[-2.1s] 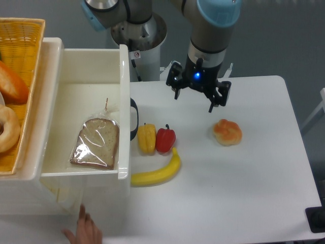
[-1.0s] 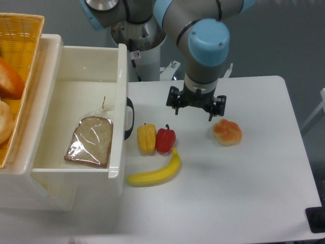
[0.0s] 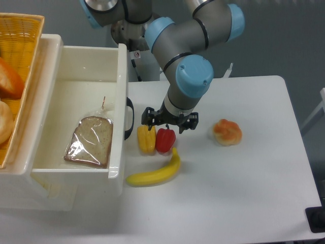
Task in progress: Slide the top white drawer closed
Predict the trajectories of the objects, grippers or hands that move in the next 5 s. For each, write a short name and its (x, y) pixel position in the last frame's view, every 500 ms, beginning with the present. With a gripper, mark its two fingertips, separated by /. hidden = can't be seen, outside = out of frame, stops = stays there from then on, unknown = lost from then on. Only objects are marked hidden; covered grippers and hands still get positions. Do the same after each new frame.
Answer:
white drawer with black handle: (80, 114) (79, 114) (78, 114) (77, 114) (75, 114) (72, 115) (69, 115) (64, 116) (60, 115) stops
bagged bread slice: (91, 140) (90, 140) (89, 140) (87, 140) (84, 141) (82, 141) (77, 141) (71, 142) (67, 142) stops
yellow wicker basket with food: (15, 79) (14, 78) (14, 78) (14, 78) (13, 77) (13, 77) (12, 75) (11, 73) (10, 71) stops
gripper: (179, 130)/(150, 128) (172, 133)/(144, 129) (168, 133)/(140, 129) (166, 133)/(138, 129) (163, 132)/(135, 127) (158, 131)/(130, 126) (152, 130)/(124, 124) (146, 130)/(118, 123) (143, 130)/(115, 123) (170, 130)/(140, 126) (166, 134)/(138, 129)

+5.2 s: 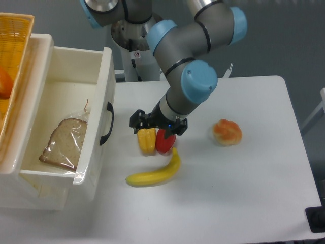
white drawer with black handle: (60, 115) (60, 115) (60, 115) (60, 115) (56, 114) (50, 113) (39, 112) (28, 112) (21, 111) (15, 111) (12, 111)
bagged bread slice: (67, 142) (67, 142) (67, 142) (67, 142) (64, 142) (58, 141) (47, 140) (37, 139) (30, 138) hidden hidden
gripper: (165, 135)/(136, 130) (158, 139)/(131, 134) (150, 139)/(123, 134) (148, 139)/(121, 133) (142, 139)/(115, 132) (137, 138)/(110, 131) (128, 138)/(101, 130) (119, 138)/(91, 129) (111, 137)/(83, 127) (108, 136)/(80, 125) (105, 135)/(77, 124)

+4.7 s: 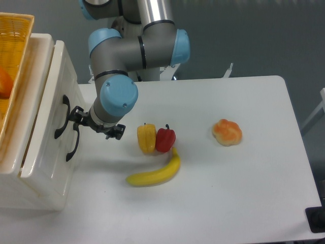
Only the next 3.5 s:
gripper: (107, 136)/(79, 125) (104, 135)/(77, 124) (103, 135)/(75, 124) (103, 135)/(75, 124) (102, 135)/(74, 124) (101, 135)/(73, 124) (120, 138)/(91, 127) (183, 134)/(155, 123)

